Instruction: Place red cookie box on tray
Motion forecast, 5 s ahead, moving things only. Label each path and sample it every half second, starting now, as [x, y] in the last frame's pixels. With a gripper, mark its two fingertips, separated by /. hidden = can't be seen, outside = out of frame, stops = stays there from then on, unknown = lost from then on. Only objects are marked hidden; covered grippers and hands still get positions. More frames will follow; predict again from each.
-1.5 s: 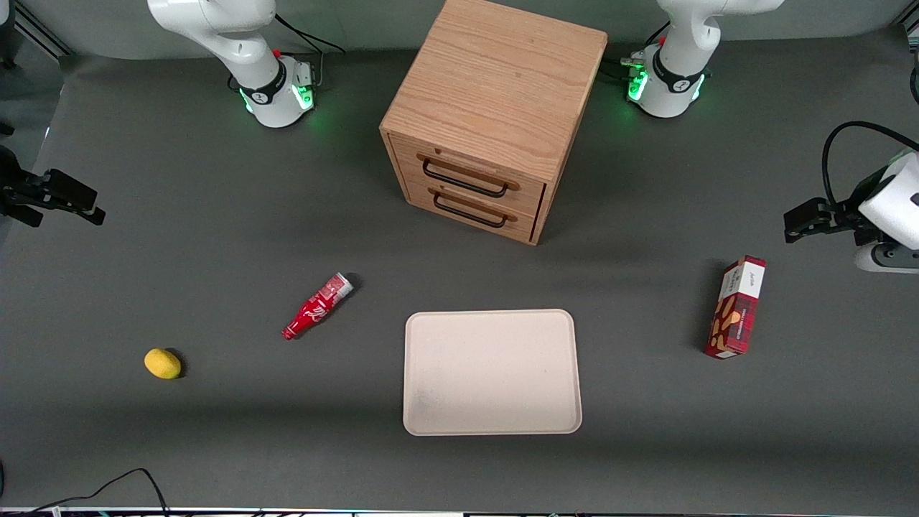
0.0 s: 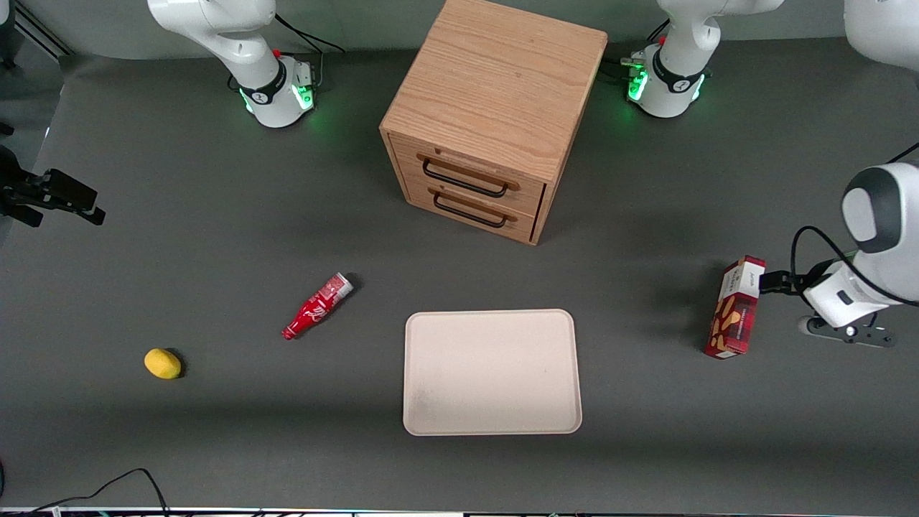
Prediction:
red cookie box: [735, 307] [735, 307] [735, 307] [736, 307] [741, 302] [774, 282] [817, 254] [749, 277] [613, 322] [562, 361] [555, 374]
gripper: [762, 290]/[810, 298] [733, 299]/[776, 306] [723, 302]/[765, 309] [728, 305]/[753, 310] [731, 305]/[748, 309] [764, 281]/[785, 286] [816, 242]/[842, 248] [752, 276]/[778, 281] [591, 324]/[613, 325] [553, 363]/[572, 364] [547, 373]/[565, 373]

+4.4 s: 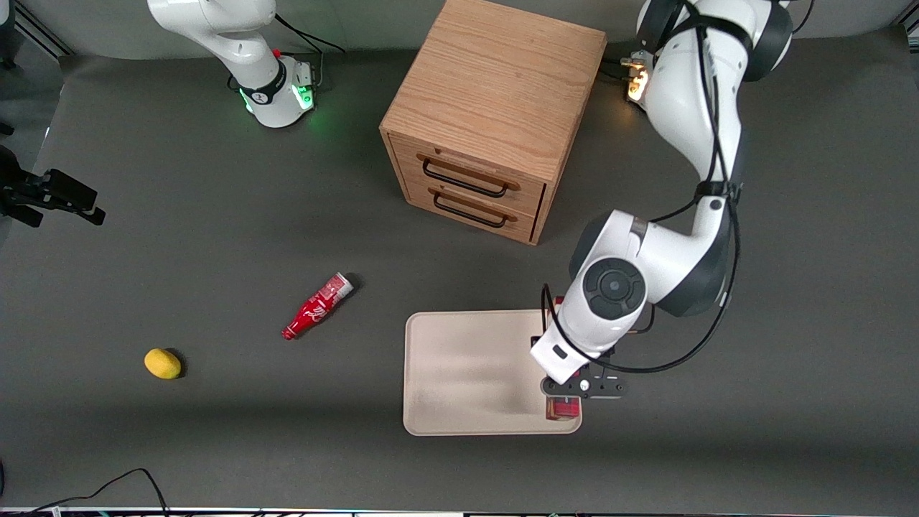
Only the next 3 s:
red cookie box: [563, 359] [556, 373] stops
gripper: [554, 358]/[573, 358] [548, 373]/[566, 374] [543, 376]/[561, 376] [540, 364]/[584, 364] [638, 317]/[695, 319] [752, 240]/[811, 243] [809, 220]/[876, 225]

